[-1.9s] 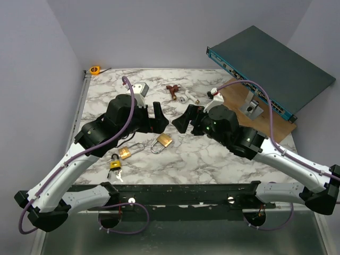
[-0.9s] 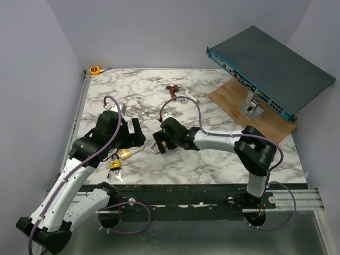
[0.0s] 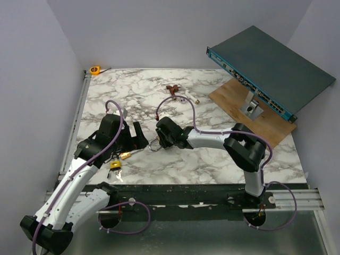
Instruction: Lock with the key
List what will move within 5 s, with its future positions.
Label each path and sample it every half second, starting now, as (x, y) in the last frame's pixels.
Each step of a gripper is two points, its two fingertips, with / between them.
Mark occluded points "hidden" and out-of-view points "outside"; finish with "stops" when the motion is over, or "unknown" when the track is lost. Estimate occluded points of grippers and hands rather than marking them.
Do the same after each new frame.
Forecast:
large brass padlock: (159, 142) (160, 138) (158, 137) (157, 134) (157, 127) (162, 112) (168, 108) (172, 106) (173, 107) (171, 109) (173, 112)
small silver key with ring: hidden hidden hidden hidden hidden (174, 105) hidden hidden hidden (184, 99) (184, 100)
robot's left gripper: (130, 146)/(148, 143) (141, 139)/(153, 135) (155, 129)/(163, 125) (158, 132)/(164, 128) (164, 128)/(164, 127) (166, 108)/(167, 108) (177, 102)/(177, 102) (178, 102)/(178, 102) (180, 104)/(180, 103) (178, 107)/(179, 107) (177, 107)/(177, 108)
robot's right gripper: (163, 142)/(168, 139) (163, 139)/(171, 136) (161, 136)/(168, 132) (161, 135)/(169, 131) (158, 133)/(169, 127) (175, 108)/(184, 106) (176, 107)/(177, 105) (174, 106)/(174, 105) (171, 114)/(172, 113) (172, 115)/(173, 114) (174, 115)/(175, 114)

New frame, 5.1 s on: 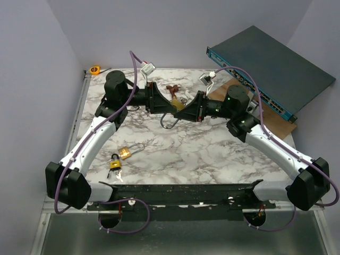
large brass padlock: (173, 113) (174, 103) (176, 97) (177, 95) (176, 105) (175, 112) stops
small silver key with ring: (184, 100) (187, 95) (191, 89) (193, 89) (192, 103) hidden hidden hidden hidden hidden hidden
robot's left gripper: (176, 108)/(177, 109) (167, 115)/(169, 116) (168, 109)/(169, 109) (166, 101)/(167, 101) (164, 108)/(164, 108) (164, 112)/(164, 112) (165, 108)/(165, 108) stops
robot's right gripper: (175, 114)/(175, 114) (175, 107)/(176, 107) (177, 101)/(177, 101) (179, 101)/(180, 99) (182, 110)/(182, 99) (183, 114)/(182, 99) (174, 116)/(172, 108) (178, 115)/(176, 108) (178, 115)/(176, 109) stops

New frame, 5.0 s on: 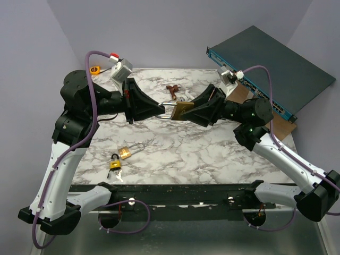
large brass padlock: (176, 110) (176, 111) (180, 117) (181, 121) (180, 121) (181, 121) (181, 120) stops
robot's left gripper: (164, 108)/(165, 109) (165, 107)/(165, 107) (162, 113)/(163, 118) (164, 119)/(164, 123) (165, 121)/(165, 121) (169, 121)/(169, 122) (170, 120)/(170, 120) (170, 116)/(170, 116) (171, 115)/(171, 115) (172, 115)/(172, 115) (174, 117)/(174, 117)
robot's right gripper: (180, 114)/(178, 109) (179, 112)/(178, 111) (186, 119)/(185, 117) (185, 122)/(185, 120) (185, 123)/(184, 121) (184, 123)/(184, 121) (183, 123)/(183, 121) (182, 121)/(182, 119) stops

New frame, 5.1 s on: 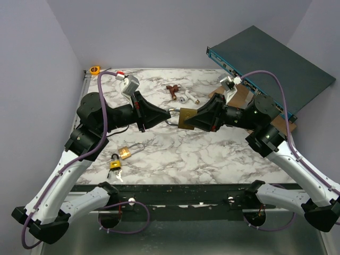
large brass padlock: (181, 118) (179, 124) (176, 135) (173, 126) (174, 124) (173, 122) (168, 113) (174, 112) (195, 118) (209, 120) (208, 126)
small silver key with ring: hidden hidden (187, 142) (184, 134) (186, 132) (185, 136) (185, 140) (198, 127) (216, 138) (219, 130) (217, 130)
robot's left gripper: (174, 117)/(174, 117) (170, 118)/(170, 118) (170, 128)/(171, 128) (164, 115)/(164, 115) (165, 113)/(165, 113) (165, 112)/(165, 112) (159, 100)/(159, 101) (168, 101)/(169, 101) (191, 108)/(191, 108) (205, 111)/(205, 111) (200, 121)/(205, 116)
robot's right gripper: (181, 120)/(182, 118) (180, 123)/(180, 120) (184, 131)/(184, 116) (185, 136)/(186, 127) (185, 131)/(185, 127) (184, 130)/(184, 130) (188, 138)/(188, 138) (198, 128)/(198, 128) (216, 137)/(216, 137) (220, 130)/(220, 130) (216, 124)/(223, 131)

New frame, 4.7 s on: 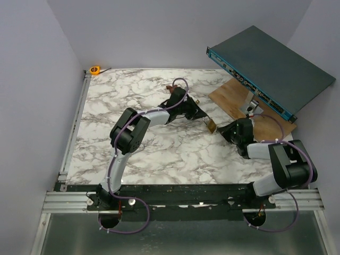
long-shackle brass padlock: (131, 151) (131, 151) (131, 151) (131, 151) (131, 151) (132, 151) (134, 152) (141, 149) (149, 144) (157, 140) (161, 136)
small yellow padlock with keys: hidden hidden (115, 164) (115, 164) (115, 164) (115, 166) (116, 167) (120, 164) (123, 162) stops
robot's left gripper: (205, 115)/(206, 114) (195, 120)/(204, 114) (160, 116)/(172, 109) (124, 151)/(134, 140) (118, 153)/(127, 143) (120, 155)/(128, 147) (123, 157)/(130, 151) (130, 153)/(135, 149) (141, 144)/(146, 140) (150, 141)/(154, 136) (155, 140)/(159, 134)
robot's right gripper: (219, 128)/(220, 129) (217, 122)/(225, 130) (218, 124)/(228, 132) (212, 130)/(223, 136) (210, 132)/(221, 138) (210, 132)/(220, 138) (209, 132)/(219, 138) (197, 133)/(206, 137) (172, 138)/(180, 140) (161, 144)/(169, 142) (157, 139)/(166, 138)

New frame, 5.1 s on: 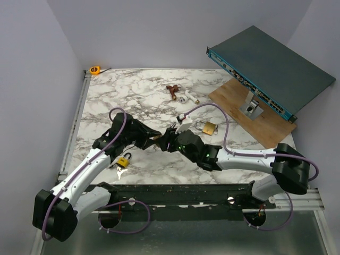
long-shackle brass padlock: (162, 135) (166, 130) (172, 147) (178, 169) (176, 170) (173, 166) (172, 162) (173, 159) (171, 143) (173, 118) (174, 105)
robot's left gripper: (157, 140)/(160, 134) (158, 136)/(162, 129) (156, 112)/(165, 118) (171, 118)/(169, 133) (178, 138)/(170, 152) (176, 148)/(172, 155) (176, 150)/(174, 155) (178, 147)/(178, 149) (172, 137)/(172, 138) (161, 105)/(161, 106) (166, 88)/(166, 89)
robot's right gripper: (157, 139)/(164, 137) (160, 133)/(161, 133) (171, 151)/(172, 150) (178, 180)/(178, 178) (174, 181)/(173, 179) (172, 174)/(172, 173) (172, 170)/(172, 168) (173, 169)/(173, 167) (173, 159)/(175, 141) (174, 134)/(177, 110) (167, 122)/(169, 108)

